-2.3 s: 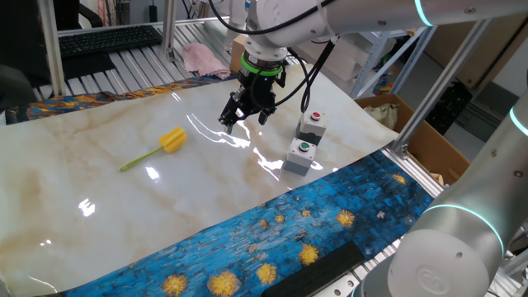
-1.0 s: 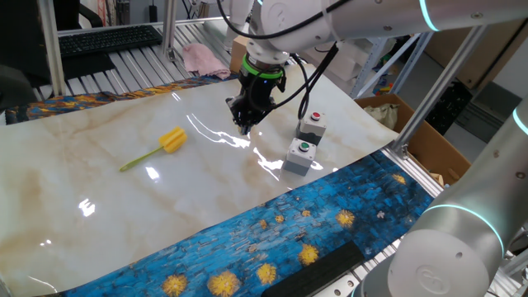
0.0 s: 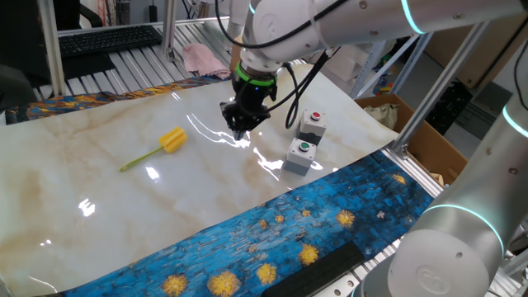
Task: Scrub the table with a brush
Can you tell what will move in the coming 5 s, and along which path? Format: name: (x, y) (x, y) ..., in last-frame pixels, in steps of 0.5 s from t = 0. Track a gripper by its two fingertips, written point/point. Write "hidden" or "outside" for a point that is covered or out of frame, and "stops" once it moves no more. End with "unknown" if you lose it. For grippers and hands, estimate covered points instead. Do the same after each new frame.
gripper: (235, 139)/(235, 139) (227, 147)/(227, 147) (220, 154)/(220, 154) (209, 157)/(209, 157) (203, 155)/(203, 155) stops

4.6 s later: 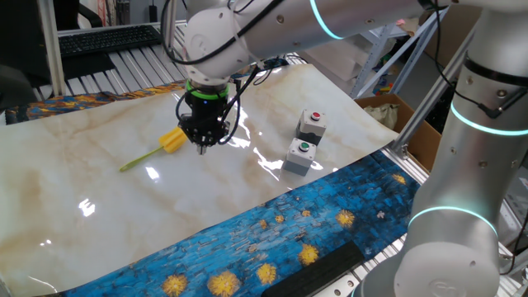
gripper: (201, 153)/(201, 153) (197, 155)/(197, 155) (183, 156)/(190, 158) (169, 153)/(175, 156) (159, 150)/(165, 154) (151, 147)/(158, 152) (146, 143)/(156, 151) (146, 144)/(156, 152) (146, 144)/(155, 152) (150, 147)/(152, 149) (151, 148)/(151, 148)

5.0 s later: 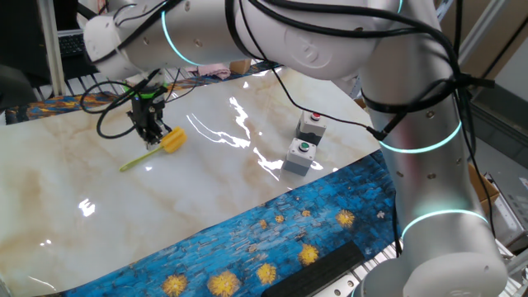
gripper: (151, 148)/(151, 148) (151, 149)/(151, 149) (150, 149)/(150, 149) (146, 149)/(149, 152) (141, 145)/(152, 158) (138, 147)/(149, 159) (138, 149)/(149, 162) (139, 151)/(150, 164) (139, 152)/(151, 165) (141, 155)/(149, 163) (145, 159)/(145, 159)

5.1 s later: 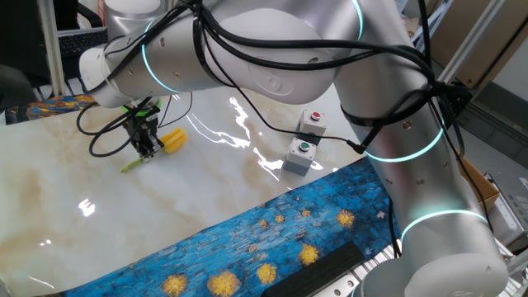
yellow sponge brush with green handle: (159, 148) (161, 147) (166, 144) (170, 143) (174, 141) (179, 139) (185, 136) stops
gripper: (145, 159)/(145, 159) (146, 158)/(147, 159) (152, 156)/(153, 156) (158, 155)/(159, 156) (167, 156)/(168, 156) (178, 155)/(179, 156) (187, 154)/(188, 154) stops

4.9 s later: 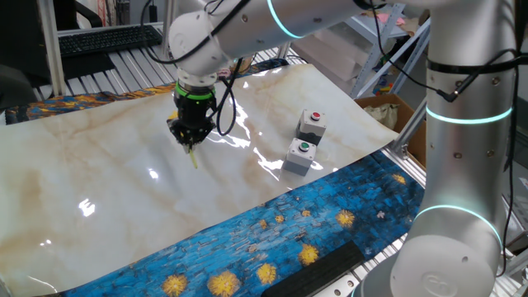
yellow sponge brush with green handle: (184, 134) (188, 134) (205, 135) (217, 136) (221, 137) (219, 140) (216, 144) (214, 145) (205, 149) (199, 155) (191, 160)
gripper: (188, 153)/(189, 152) (190, 153)/(191, 153) (210, 154)/(211, 154) (224, 153)/(225, 152) (229, 154)/(230, 154) (228, 156)/(229, 156) (226, 158)/(227, 158) (223, 161)/(224, 161) (214, 165)/(215, 165) (204, 172)/(205, 171) (194, 177)/(195, 177)

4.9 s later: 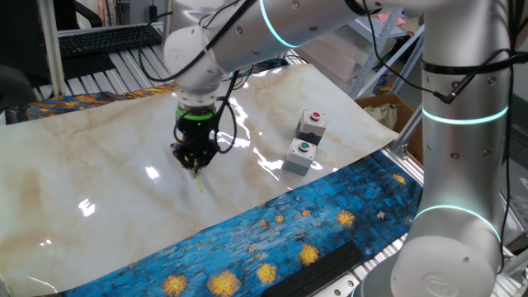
yellow sponge brush with green handle: (193, 160) (185, 162) (184, 157) (183, 152) (189, 146) (196, 140) (202, 137) (198, 142) stops
gripper: (194, 177)/(195, 177) (183, 179)/(184, 179) (178, 175)/(179, 175) (176, 169)/(178, 169) (176, 161)/(177, 161) (179, 149)/(180, 150) (185, 143)/(186, 144) (184, 142)/(187, 145) (183, 137)/(192, 145) (190, 138)/(195, 139) (204, 140)/(204, 140)

